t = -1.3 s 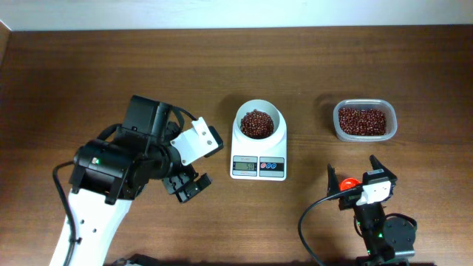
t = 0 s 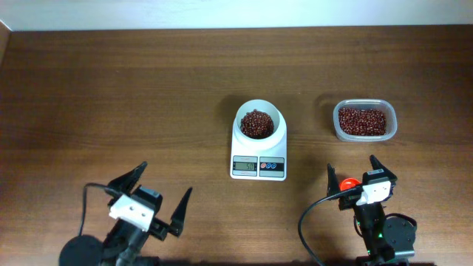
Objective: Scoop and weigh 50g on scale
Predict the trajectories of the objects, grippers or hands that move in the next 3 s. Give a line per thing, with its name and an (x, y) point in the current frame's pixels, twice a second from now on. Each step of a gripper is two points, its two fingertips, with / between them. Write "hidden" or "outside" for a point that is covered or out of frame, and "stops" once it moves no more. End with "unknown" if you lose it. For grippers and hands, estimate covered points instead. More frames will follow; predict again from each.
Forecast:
robot's left gripper: (146, 164)/(190, 186) (144, 164)/(187, 181) (151, 154)/(191, 169) (148, 159)/(186, 167) stops

